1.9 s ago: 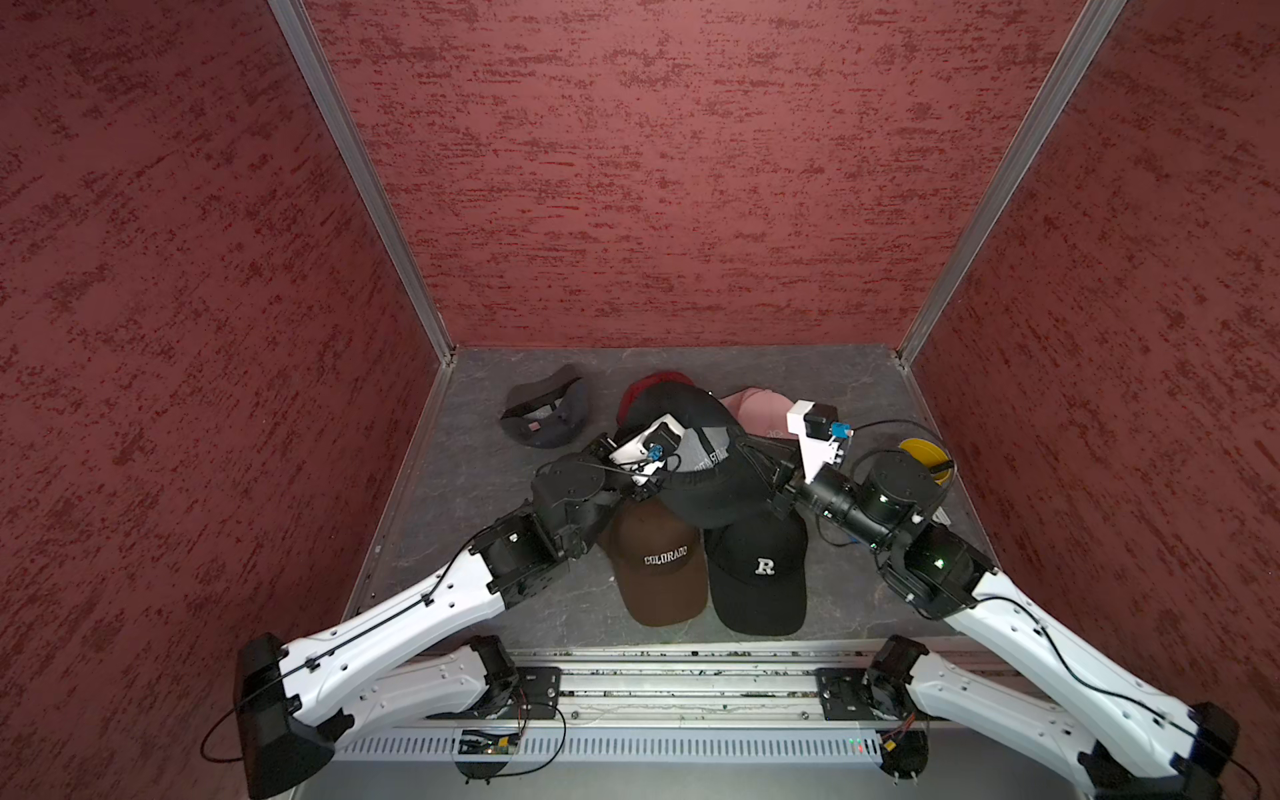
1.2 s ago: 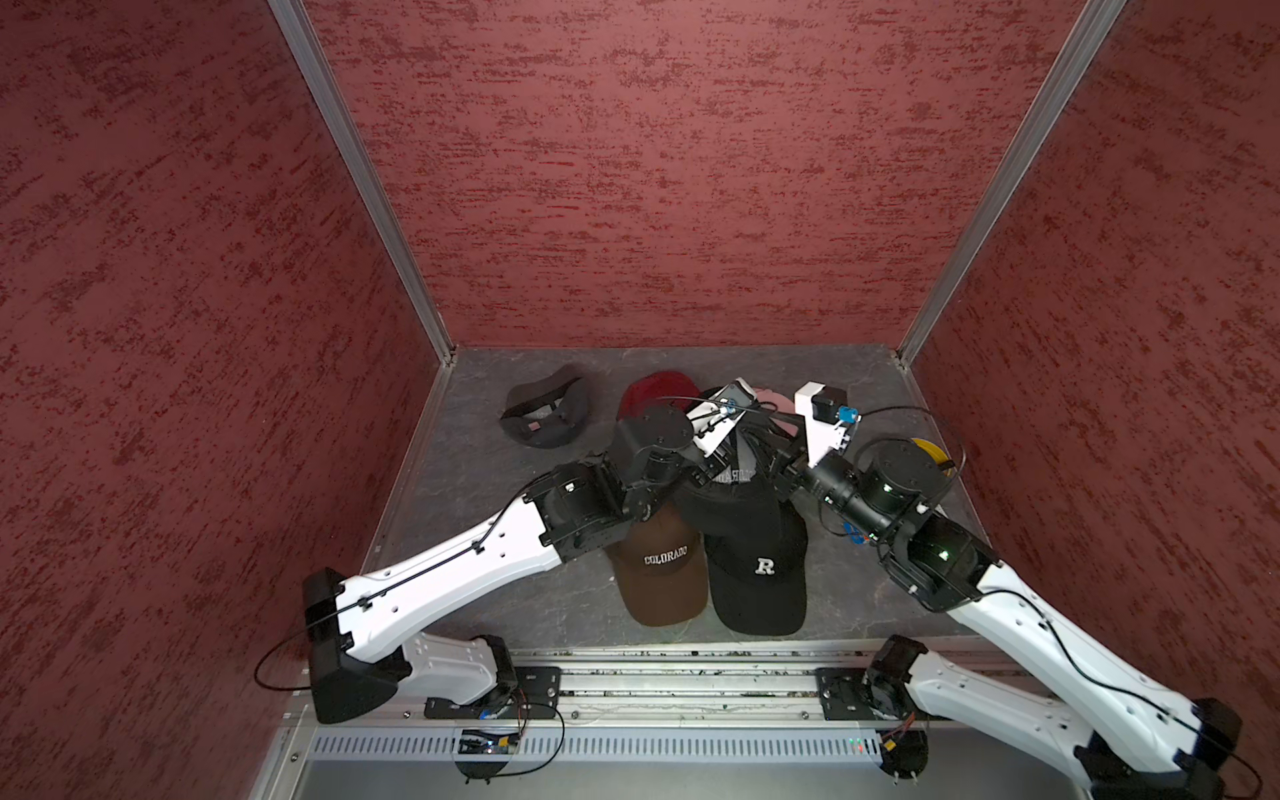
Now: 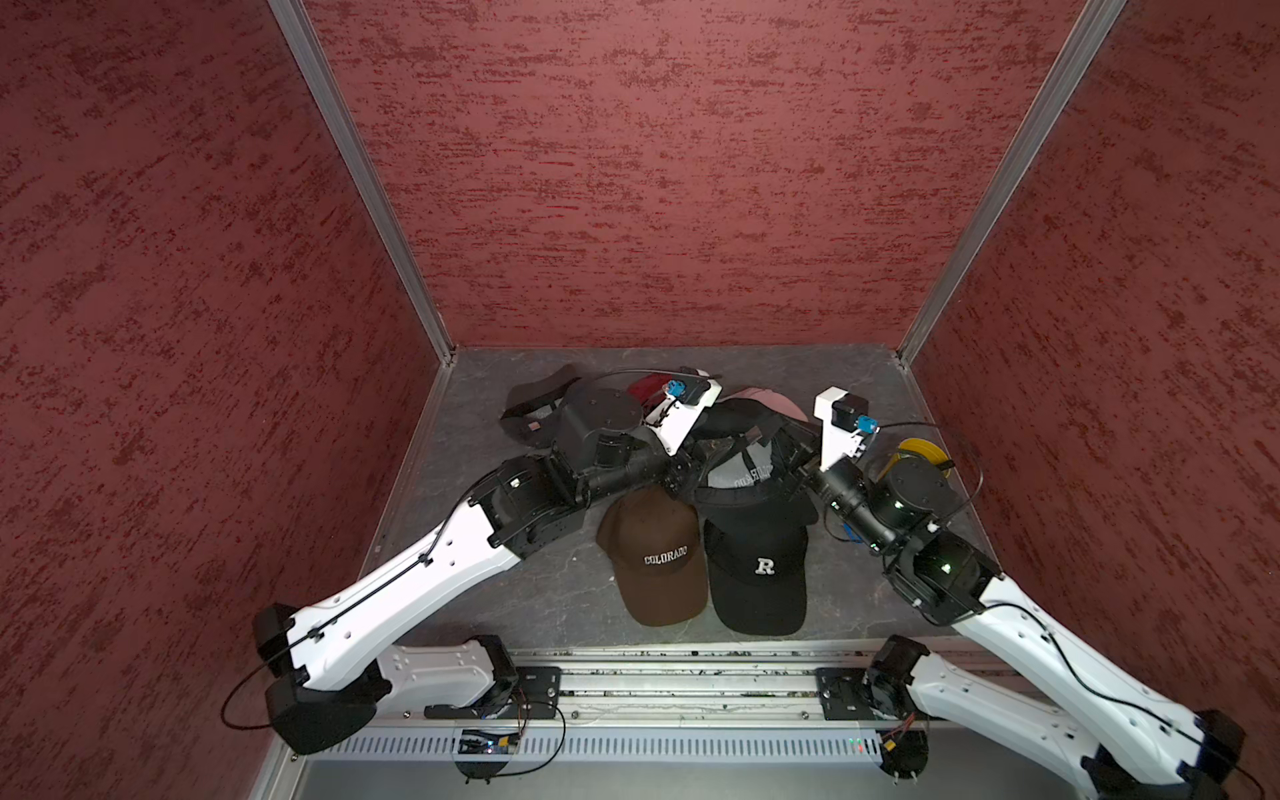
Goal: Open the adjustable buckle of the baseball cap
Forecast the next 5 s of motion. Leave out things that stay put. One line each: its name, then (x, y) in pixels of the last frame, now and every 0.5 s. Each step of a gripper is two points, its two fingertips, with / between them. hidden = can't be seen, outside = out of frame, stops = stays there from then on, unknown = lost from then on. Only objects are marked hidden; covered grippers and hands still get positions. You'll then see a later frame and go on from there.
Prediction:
robot's left gripper: (708, 419)/(732, 443) (765, 408)/(780, 428) (780, 420)/(784, 425) (769, 429)/(770, 431) (749, 427)/(750, 428) (736, 422)/(746, 435) (701, 407)/(728, 436) (720, 435)/(745, 461) (746, 448)/(756, 460) (748, 455)/(749, 457) (747, 447)/(749, 448)

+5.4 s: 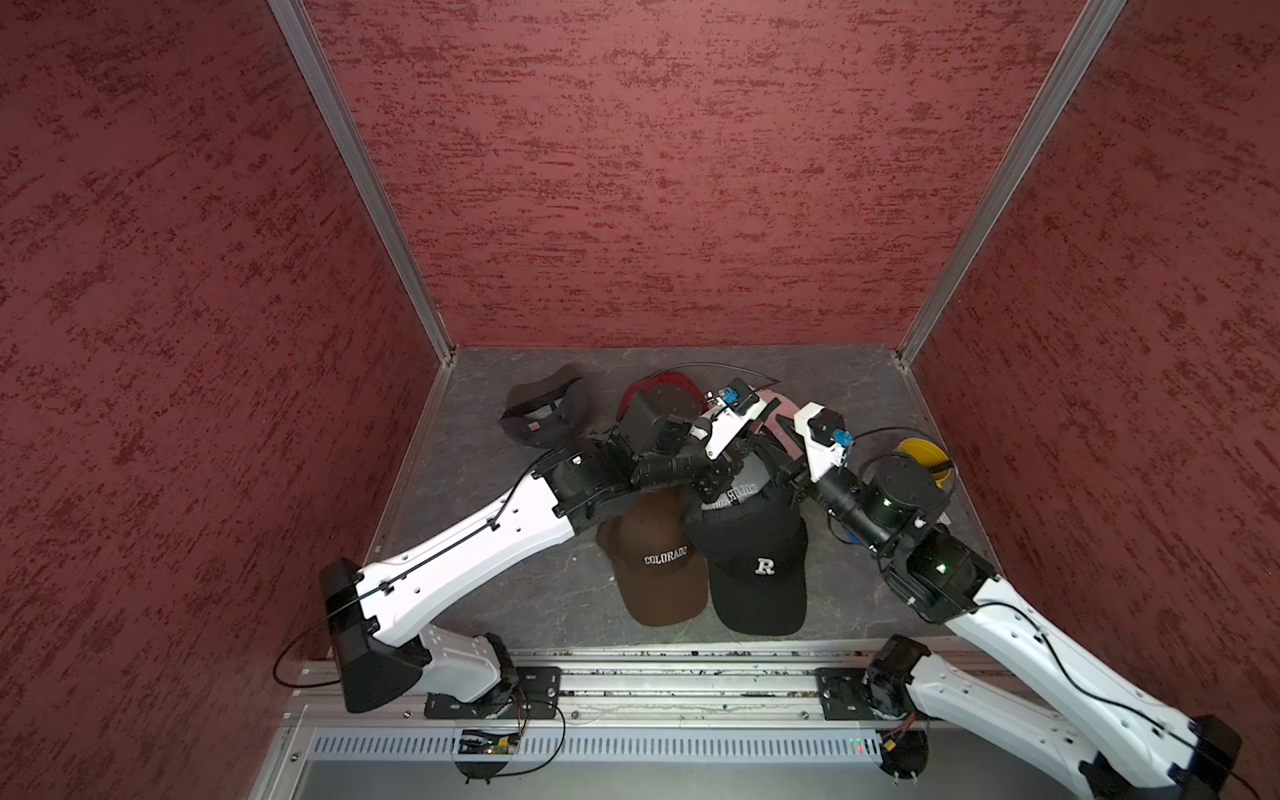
dark Colorado cap: (744, 496) (745, 497) (747, 498) (748, 498) (748, 496) (750, 494) (752, 492) (752, 488) (760, 470) (777, 447) (794, 424)
robot's left gripper: (750, 448)/(751, 450) (750, 451)/(752, 453) (756, 451)/(757, 452) (760, 445)/(761, 446) (760, 442)/(761, 444) (761, 445)/(762, 447) (760, 446)/(761, 447) (758, 449)/(760, 451) (751, 445)/(752, 447) (735, 413)/(763, 435) (769, 451)/(799, 480)
robot's right gripper: (753, 437)/(775, 419) (758, 431)/(769, 423) (763, 424)/(764, 423) (760, 429)/(776, 419) (760, 437)/(778, 423) (764, 436)/(775, 427) (769, 432)/(771, 430) (781, 420)/(782, 419) (797, 411)/(799, 411) (814, 393)/(815, 393) (826, 377)/(827, 377)

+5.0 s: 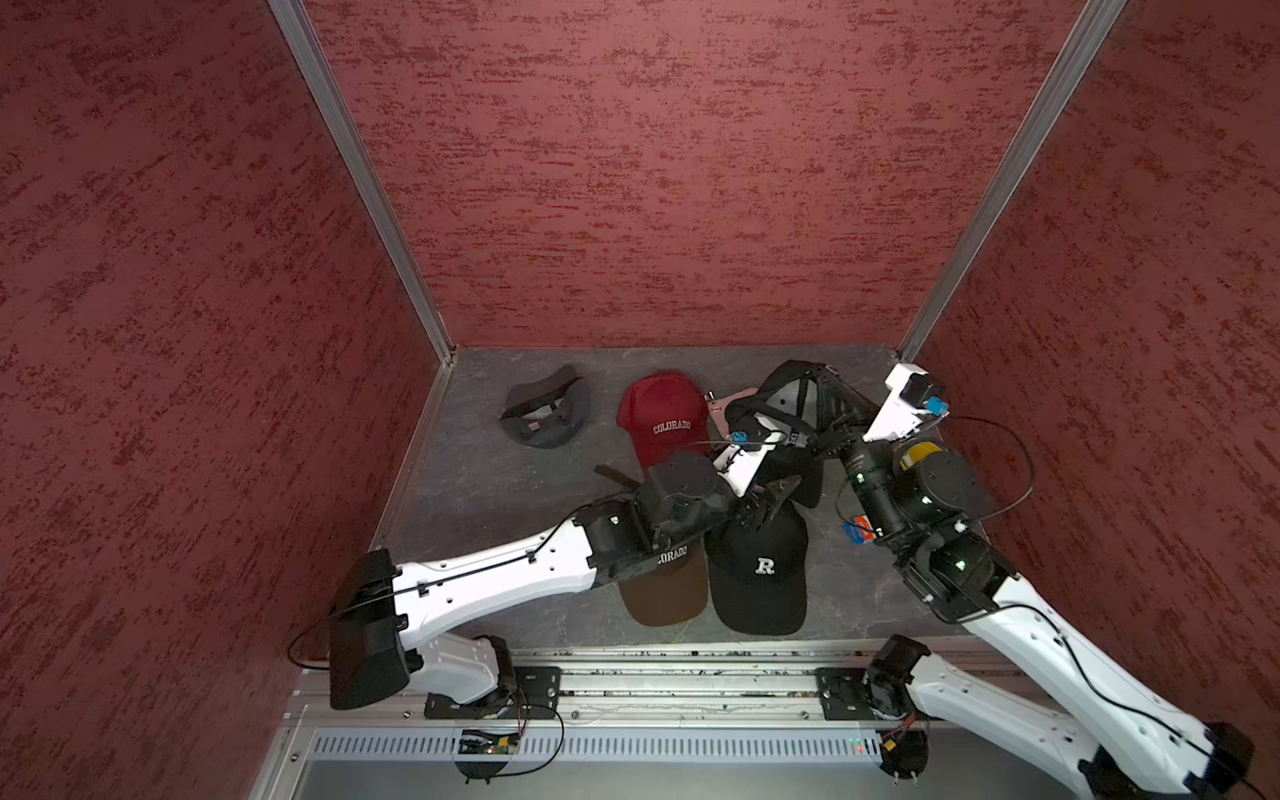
dark Colorado cap: (794, 424) (798, 424) (806, 420) (807, 411) (731, 427) (591, 463) (586, 502) (576, 502) (559, 519) (547, 524) (544, 524)
robot's left gripper: (769, 451)/(799, 480) (812, 464)/(847, 494) (816, 436)/(845, 454) (812, 457)/(816, 460) (710, 465)/(712, 467) (579, 486)/(581, 486) (574, 509)/(576, 508) (560, 510)/(569, 502) (511, 520)/(549, 490) (495, 482)/(540, 457) (521, 402)/(561, 390)
robot's right gripper: (826, 377)/(827, 377) (840, 370)/(841, 371) (850, 371)/(851, 371) (840, 372)/(845, 373) (791, 379)/(818, 372) (753, 395)/(778, 384) (753, 410)/(778, 398) (753, 411)/(778, 398) (740, 416)/(766, 400) (710, 414)/(734, 398) (680, 386)/(705, 373)

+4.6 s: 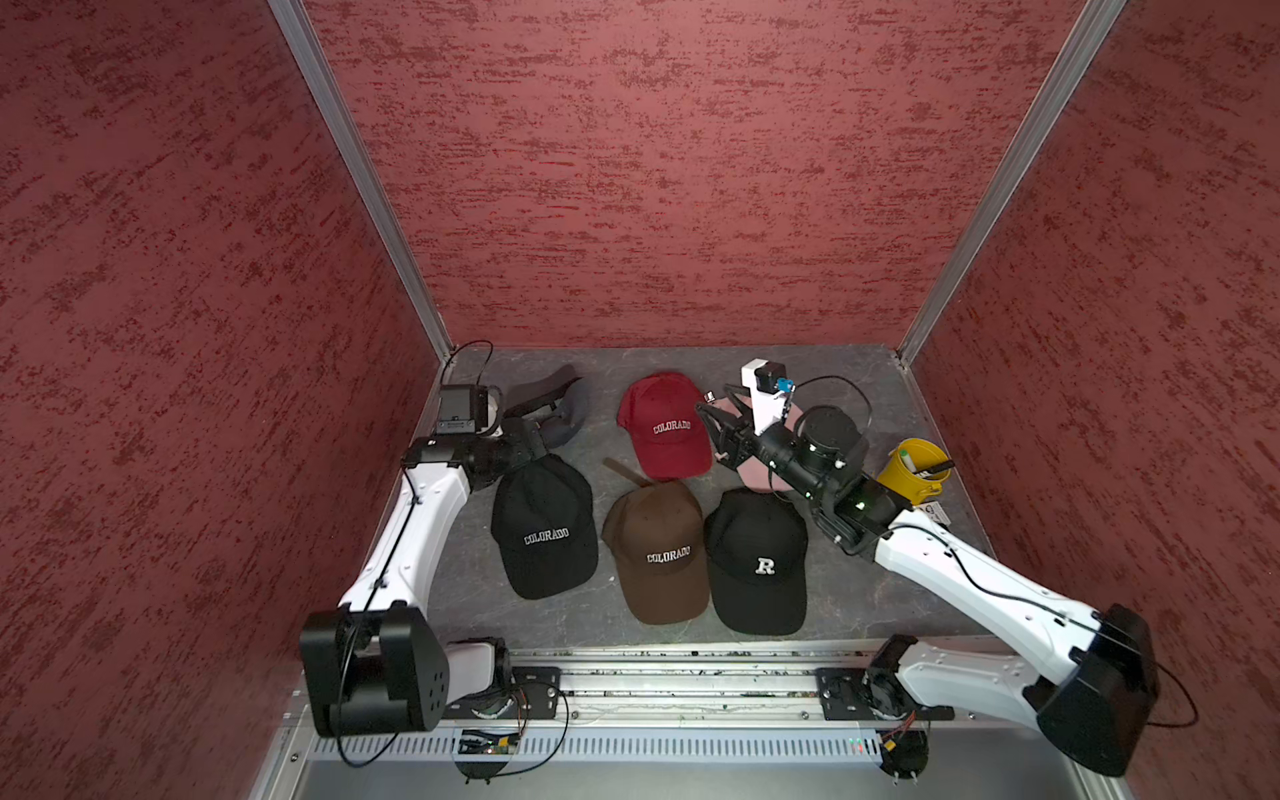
gray cap: (546, 408) (546, 408) (548, 408) (552, 408) (577, 408) (627, 411) (634, 403) (639, 405) (647, 411) stops
robot's left gripper: (501, 465)/(546, 442) (535, 396)/(572, 387) (566, 392)/(592, 387) (586, 392)/(588, 391) (589, 352)/(591, 351) (617, 344)/(618, 343) (618, 359)/(620, 357) (619, 361)/(620, 359) (631, 362)/(632, 360) (630, 360)/(632, 359) (618, 387)/(644, 364)
robot's right gripper: (699, 402)/(724, 387) (681, 387)/(706, 374) (685, 386)/(710, 374) (681, 390)/(706, 379) (677, 394)/(701, 381) (692, 417)/(715, 397) (687, 435)/(710, 414) (666, 431)/(690, 411) (663, 423)/(683, 406) (673, 411)/(674, 411) (673, 416)/(674, 415)

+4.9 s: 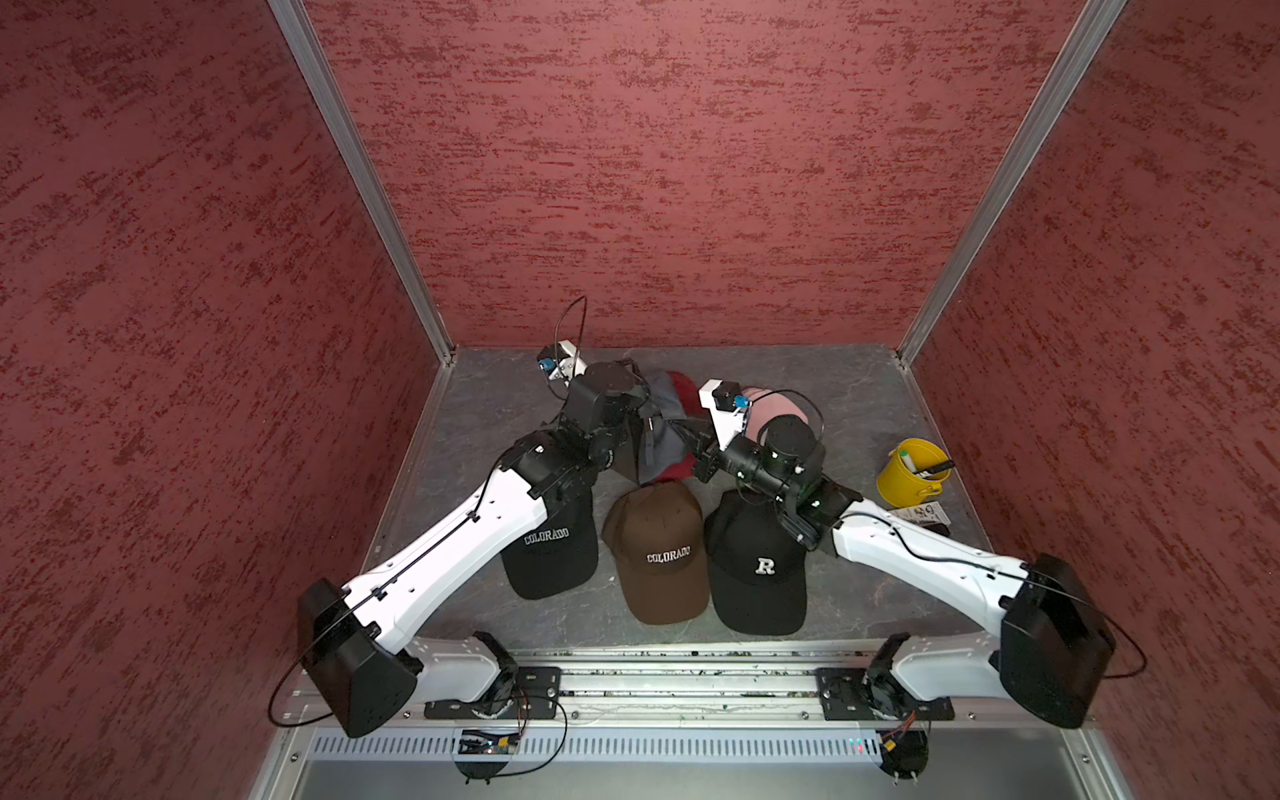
gray cap: (648, 420) (663, 415) (667, 423) (665, 433) (662, 438) (662, 442) (662, 444) (654, 438) (658, 426) (662, 406) (667, 407)
robot's left gripper: (617, 379)/(633, 362) (612, 385)/(654, 372) (620, 375)/(664, 406) (638, 367)/(663, 412) (619, 369)/(640, 416) (643, 378)/(655, 423) (649, 399)/(651, 405) (636, 407)/(637, 408) (634, 389)/(636, 389) (640, 387)/(641, 387) (654, 387)/(655, 387)
robot's right gripper: (670, 416)/(671, 415) (689, 396)/(690, 395) (693, 400)/(694, 399) (691, 414)/(691, 413) (692, 421)/(692, 421) (691, 431)/(691, 430) (688, 428)/(688, 427) (680, 408)/(686, 396) (712, 404)/(729, 385) (703, 422)/(727, 397) (696, 409)/(725, 387)

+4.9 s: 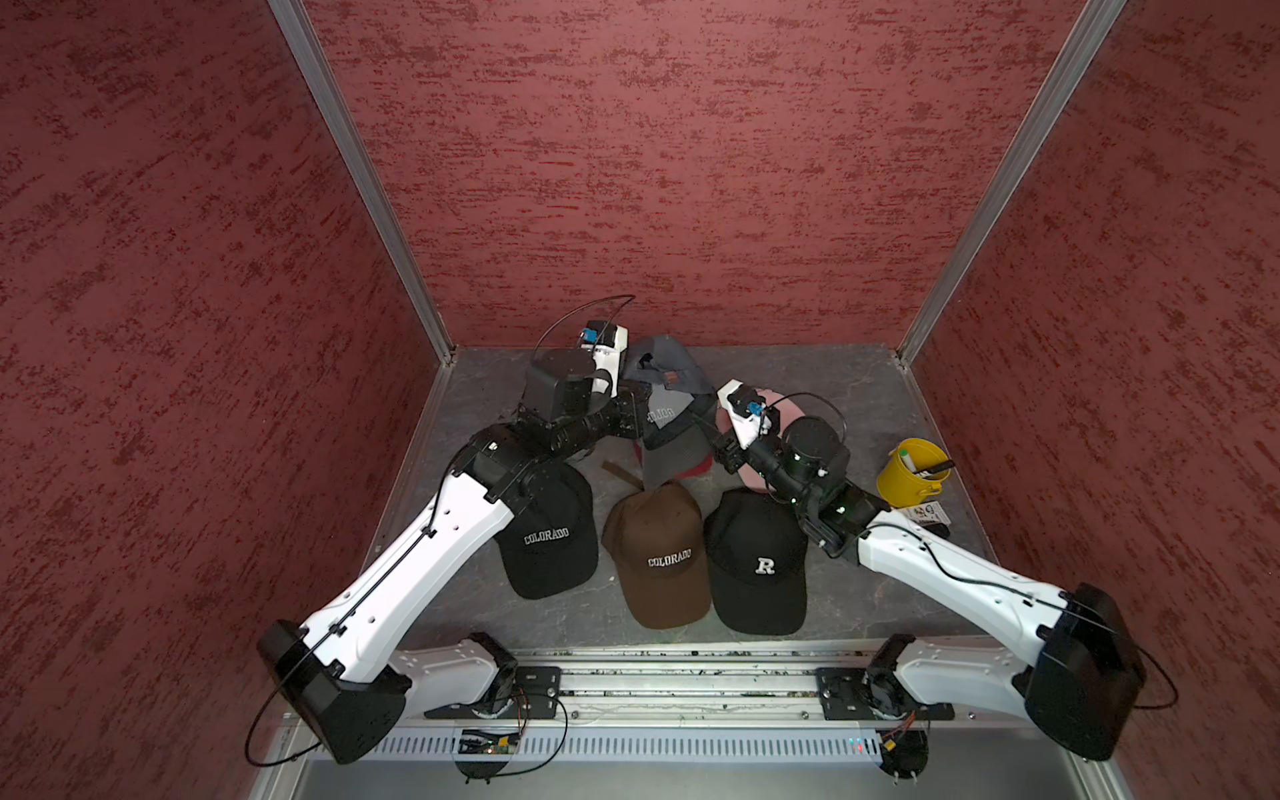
gray cap: (664, 406) (680, 410) (691, 414) (700, 416) (707, 418) (708, 423) (705, 428) (708, 428) (712, 429) (715, 430) (725, 428)
robot's left gripper: (650, 389)/(651, 389) (674, 392)/(675, 393) (681, 403)/(682, 403) (666, 414)/(690, 423) (671, 426)/(699, 439) (687, 373)/(716, 387) (716, 361)/(744, 372) (733, 367)/(735, 367) (719, 372)/(721, 373) (723, 383)/(724, 383) (710, 379)/(740, 395)
robot's right gripper: (694, 414)/(722, 391) (698, 396)/(722, 380) (720, 390)/(723, 388) (731, 385)/(732, 385) (738, 370)/(739, 370) stops

